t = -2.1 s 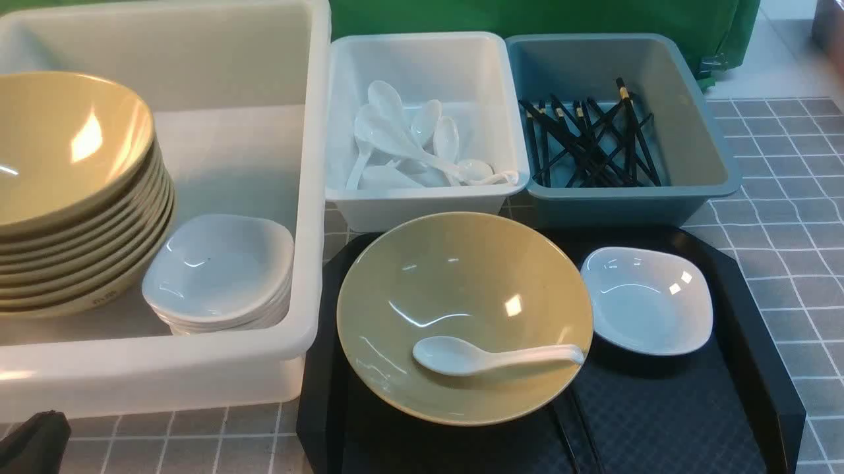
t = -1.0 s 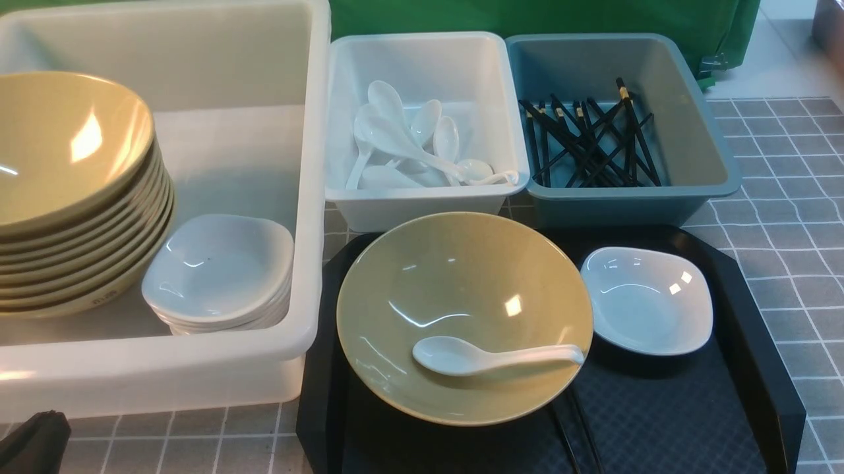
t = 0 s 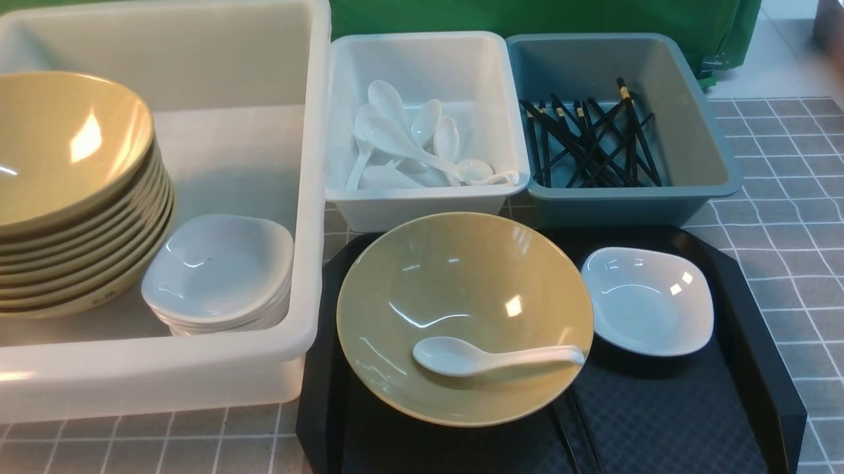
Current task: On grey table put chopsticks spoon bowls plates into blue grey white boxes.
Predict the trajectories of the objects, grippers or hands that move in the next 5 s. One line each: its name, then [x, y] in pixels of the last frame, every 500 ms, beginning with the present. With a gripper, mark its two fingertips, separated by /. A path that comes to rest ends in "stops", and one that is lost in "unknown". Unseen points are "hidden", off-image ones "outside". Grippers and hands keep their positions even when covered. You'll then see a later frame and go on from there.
white soup spoon: [493, 355] [493, 355] [493, 355] [495, 354] [505, 294] [470, 187] [404, 157] hidden hidden hidden hidden
large tan bowl: [464, 319] [464, 319] [464, 319] [464, 319] [464, 319] [464, 319] [464, 319] [464, 319] [464, 319] [472, 328] [454, 276]
robot's left gripper: outside [26, 96]/[26, 96] [436, 250]/[442, 255] [484, 328]/[498, 372] [498, 350]/[500, 358] [483, 37]/[487, 41] [432, 58]/[475, 79] [407, 220]/[441, 250] [382, 248]/[419, 281] [394, 272]/[414, 289] [395, 225]/[397, 226]
robot's right gripper: outside outside outside [832, 358]/[837, 357] [832, 357]/[836, 355] [833, 350]/[837, 349] [831, 349]/[835, 348] [826, 348]/[830, 346] [804, 364]/[809, 362] stops

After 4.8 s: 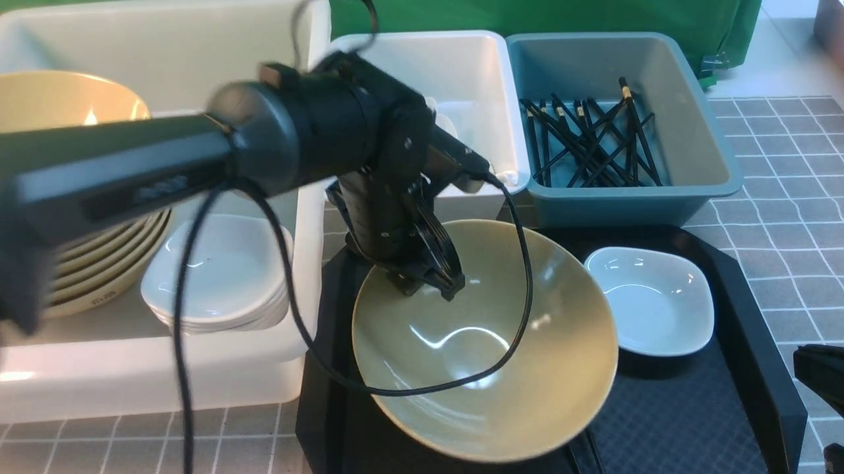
large tan bowl: [484, 341] [410, 178] [141, 138] [29, 130] [24, 136] stops
small white dish: [646, 300] [646, 300] [646, 300] [646, 300] [646, 300] [646, 300] [646, 300] [646, 300] [638, 298] [310, 161] [251, 227]
robot's left gripper: [396, 271]/[411, 284] [312, 97]/[313, 98] outside outside outside outside [20, 16]/[20, 16] [111, 291]/[111, 291] [54, 319]/[54, 319] [26, 299]/[26, 299] [35, 305]/[35, 305]
robot's right gripper: [803, 364]/[809, 361] [803, 363]/[811, 359] [802, 363]/[811, 359] [802, 362]/[813, 357] [802, 357]/[814, 352] [794, 360]/[810, 355] [711, 344]/[757, 344] [667, 311]/[708, 320] [681, 286]/[686, 286] [373, 119]/[378, 115] [230, 208]/[251, 183]

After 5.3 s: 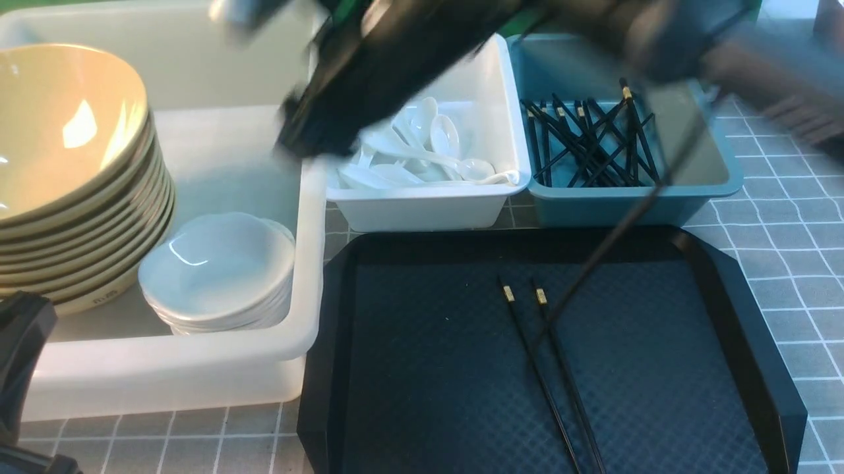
black chopstick with gold band: [542, 381] [541, 381] [538, 381] [531, 366] [589, 125] [589, 130] [588, 134] stops
black chopstick with gold band: [570, 382] [563, 382] [530, 382] [539, 384] [596, 128] stops
robot's left gripper: [39, 308]/[39, 308] [32, 302]/[32, 302] [29, 301]/[29, 301] [27, 300]/[27, 300] [29, 301]/[29, 301] [30, 302]/[30, 302] [41, 310]/[41, 310] [43, 312]/[43, 312] [52, 320]/[52, 320] [61, 327]/[61, 327] [70, 335]/[70, 335]
robot's right gripper: [290, 149]/[327, 113] [546, 258]/[587, 237] [501, 376]/[538, 353] [504, 349]/[510, 344] [534, 71]/[542, 65] [590, 0]/outside outside outside outside outside outside

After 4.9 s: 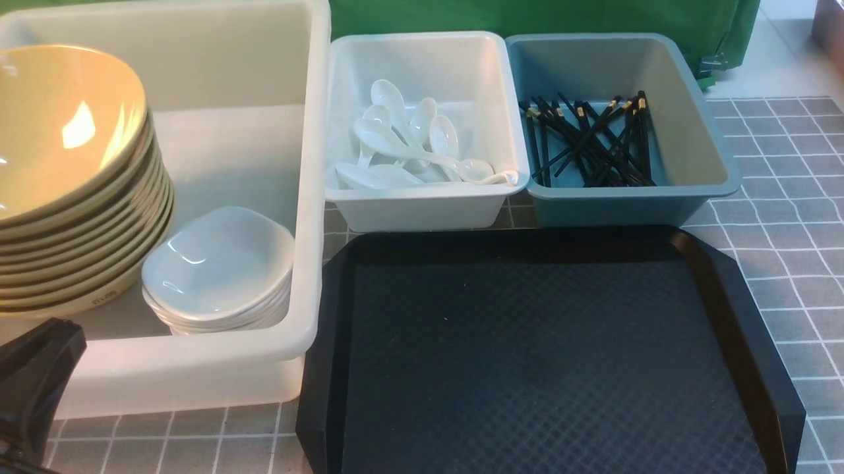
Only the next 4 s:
robot's left gripper: [70, 335]/[70, 335] [70, 335]/[70, 335] [54, 341]/[54, 341] [11, 397]/[11, 397] [45, 429]/[45, 429] stops

